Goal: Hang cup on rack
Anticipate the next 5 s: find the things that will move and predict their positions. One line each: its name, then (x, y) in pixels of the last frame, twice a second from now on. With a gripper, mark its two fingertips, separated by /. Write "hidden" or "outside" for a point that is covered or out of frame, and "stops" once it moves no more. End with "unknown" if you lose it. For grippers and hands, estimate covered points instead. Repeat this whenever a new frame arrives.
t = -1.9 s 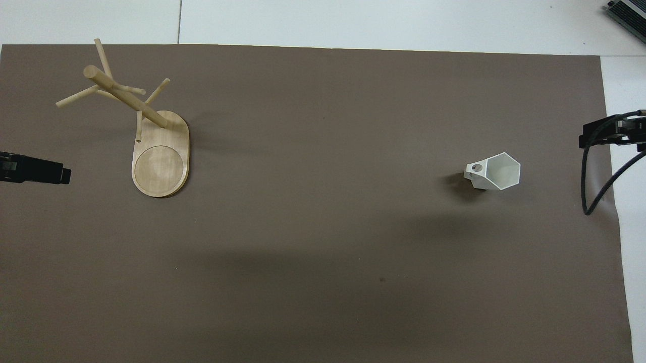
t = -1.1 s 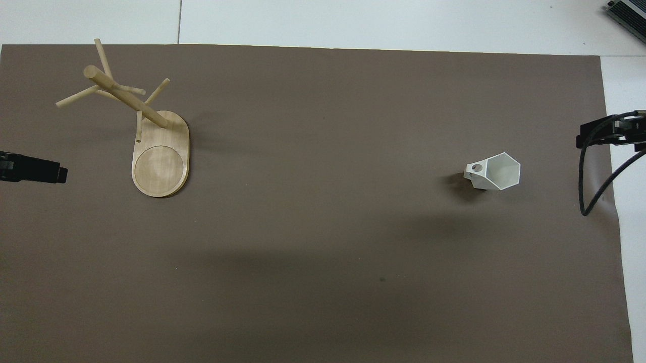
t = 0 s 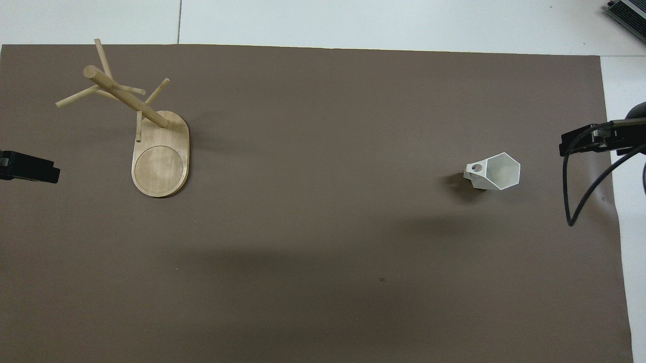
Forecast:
white hexagonal cup: (495, 171) (495, 171) (495, 171) (495, 171) (495, 171) (491, 170) (487, 169) (489, 165) (506, 154) (482, 154) (392, 151)
robot's left gripper: (50, 174)/outside (45, 181)/outside (49, 184)/outside (48, 186)/outside (49, 184)/outside (56, 189)/outside (53, 190)/outside (53, 190)/outside (57, 188)/outside (84, 180)/(29, 186) (115, 148)/(73, 183)
robot's right gripper: (618, 149)/(564, 150) (597, 145)/(547, 146) (558, 157)/(516, 158) (538, 168)/(500, 167) (532, 165)/(496, 163) (512, 166)/(494, 165) (502, 167)/(500, 167) (502, 169)/(499, 168) (529, 151)/(527, 151) (498, 148)/(496, 148) (410, 146)/(408, 147)

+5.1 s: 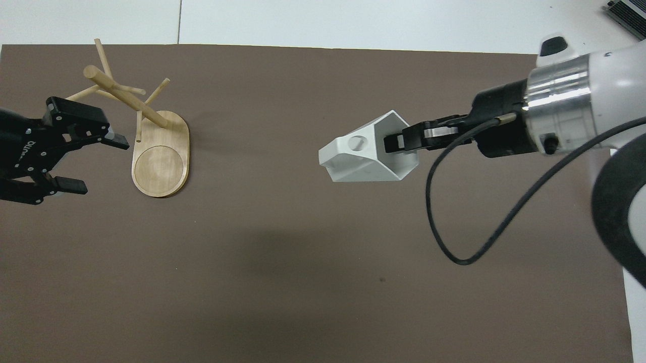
white hexagonal cup: (370, 150) (301, 137) (248, 129) (233, 127) (233, 126) (233, 127) (235, 126) (237, 126) (235, 124) (226, 121) (204, 113)
robot's left gripper: (121, 143)/(82, 184) (147, 110)/(134, 172) (184, 108)/(184, 169) (206, 115)/(208, 173) (214, 119)/(216, 175) (216, 117)/(219, 171) (221, 119)/(224, 163) (224, 121)/(228, 164) (223, 123)/(228, 165) (209, 126)/(222, 160) (184, 121)/(203, 149)
robot's right gripper: (391, 145)/(388, 145) (334, 144)/(331, 144) (266, 137)/(263, 136) (261, 137)/(258, 135) (260, 137)/(257, 136) (259, 138)/(257, 136) (261, 138)/(259, 136) (263, 147)/(247, 139) (283, 152)/(242, 129) (344, 126)/(303, 108) (475, 140)/(430, 130)

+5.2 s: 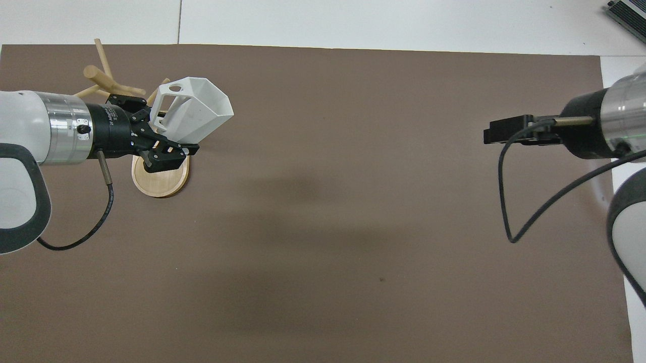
white hexagonal cup: (194, 110) (187, 106) (172, 100) (161, 95) (157, 96) (151, 98) (145, 97) stops
robot's left gripper: (173, 118)/(193, 145) (167, 116)/(189, 138) (153, 114)/(177, 132) (141, 110)/(167, 125) (139, 114)/(166, 127) (131, 116)/(158, 127) (120, 115)/(152, 128) (116, 121)/(150, 138) (107, 128)/(141, 156) (112, 140)/(132, 183) (133, 160)/(122, 210)
robot's right gripper: (535, 139)/(484, 136) (614, 139)/(557, 141) (625, 154)/(570, 152) (628, 165)/(573, 163) outside/(592, 167) outside/(597, 167) outside/(595, 168) (645, 170)/(591, 167) stops

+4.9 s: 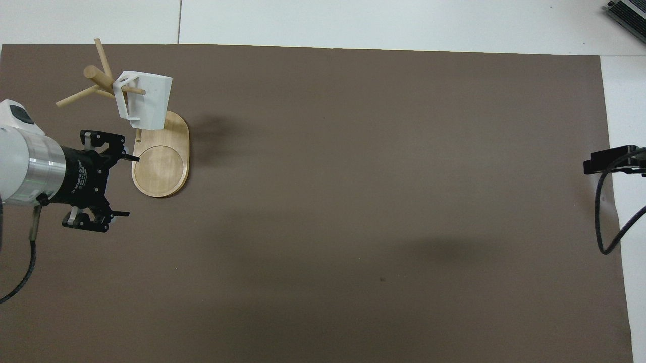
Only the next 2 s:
robot's left gripper: (130, 159)/(123, 209) (138, 170)/(104, 207) (75, 178)/(24, 188) (26, 159)/outside (32, 170)/outside

